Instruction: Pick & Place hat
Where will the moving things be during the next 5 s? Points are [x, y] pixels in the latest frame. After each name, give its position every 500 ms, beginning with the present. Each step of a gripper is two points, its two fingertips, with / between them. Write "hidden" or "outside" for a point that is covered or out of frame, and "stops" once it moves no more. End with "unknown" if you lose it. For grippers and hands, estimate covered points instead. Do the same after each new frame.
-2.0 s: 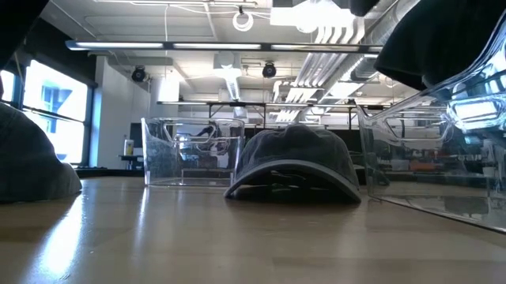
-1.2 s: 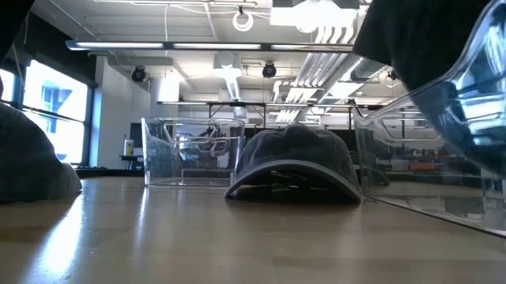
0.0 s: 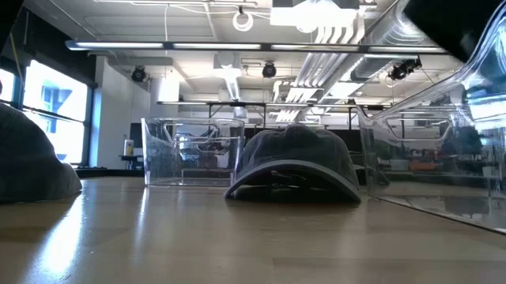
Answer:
dark green baseball cap: [460, 27] [449, 44] [450, 103] [451, 114] [451, 114] [449, 101] [446, 85] [445, 72] [446, 75] [448, 79] [453, 88]
robot's left gripper: outside outside outside [307, 10]/[309, 5] [354, 93]/[378, 54] [396, 76]/[419, 25] [414, 40]/[426, 7] [421, 21]/outside [421, 22]/outside [422, 20]/outside outside
robot's right gripper: outside outside outside/[420, 25] [458, 32]/[434, 71] outside/[480, 20] outside/[484, 22] outside/[477, 13] outside/[477, 14] outside/[453, 48] outside outside

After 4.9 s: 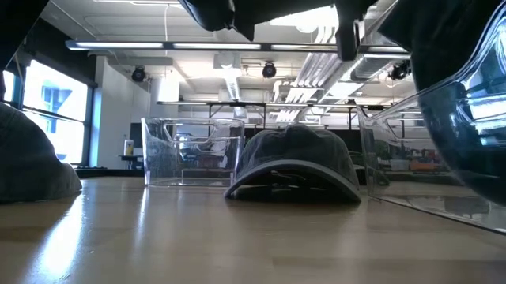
dark green baseball cap: [455, 87] [449, 92] [446, 88] [446, 82] [457, 57] [444, 84] [442, 91] [445, 82] [447, 79] [448, 75] [443, 63]

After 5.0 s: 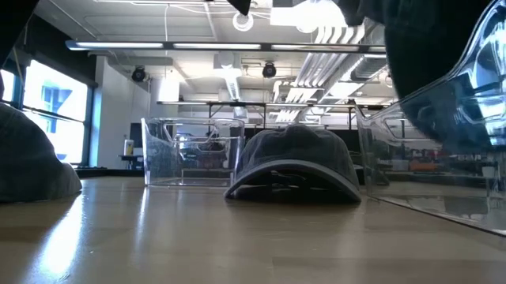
dark green baseball cap: [443, 63] [439, 86] [438, 99] [436, 104] stops
gray baseball cap: [294, 164] [294, 164] [294, 164] [294, 164] [294, 164] [294, 164] [294, 164] [294, 164] [294, 164] [294, 158] [297, 81]
robot's left gripper: outside outside outside [391, 19]/outside outside [273, 0]/outside [274, 5]/outside [269, 8]/outside [269, 29]/[277, 16] [262, 41]/[266, 30] [270, 10]/outside
robot's right gripper: outside outside outside/[480, 38] [503, 4]/[462, 41] outside outside [327, 4]/[327, 32] [317, 96]/[319, 118] [309, 136]/[305, 151] [302, 151]/[301, 155] [297, 22]/[297, 24]

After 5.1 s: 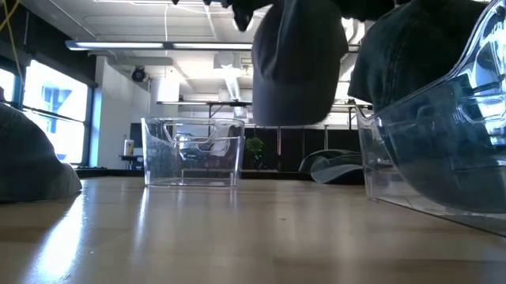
gray baseball cap: [298, 62] [303, 41] [304, 28] [291, 46] [307, 46] [308, 36] [290, 29] hidden hidden hidden hidden
robot's left gripper: outside [297, 3]/outside outside [288, 1]/outside outside [308, 9]/outside outside outside outside outside outside
robot's right gripper: [301, 2]/[300, 3] outside outside outside outside outside outside outside outside outside outside

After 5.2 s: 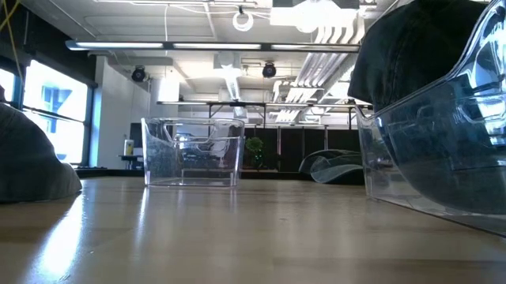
gray baseball cap: hidden hidden hidden hidden [315, 5] [286, 8] hidden hidden hidden hidden hidden

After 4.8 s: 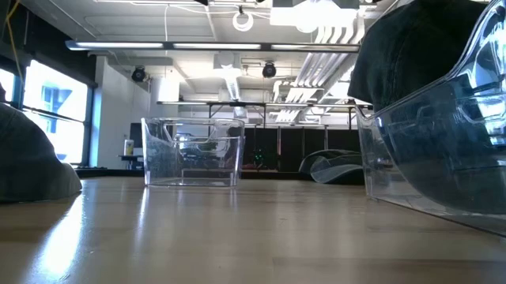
gray baseball cap: hidden hidden [294, 8] [280, 27] [248, 43] [221, 63] [214, 92] [211, 110] [209, 123] [207, 129] [205, 133]
robot's left gripper: outside outside outside outside outside [230, 11]/[230, 11] [223, 57]/[223, 57] [230, 65]/[230, 65] [229, 81]/[229, 81] [229, 92]/[227, 90] [229, 96]/[226, 94]
robot's right gripper: outside outside outside outside outside/[285, 4] outside/[286, 5] outside/[286, 6] outside/[286, 7] outside/[286, 7] outside/[285, 6] outside/[282, 1]

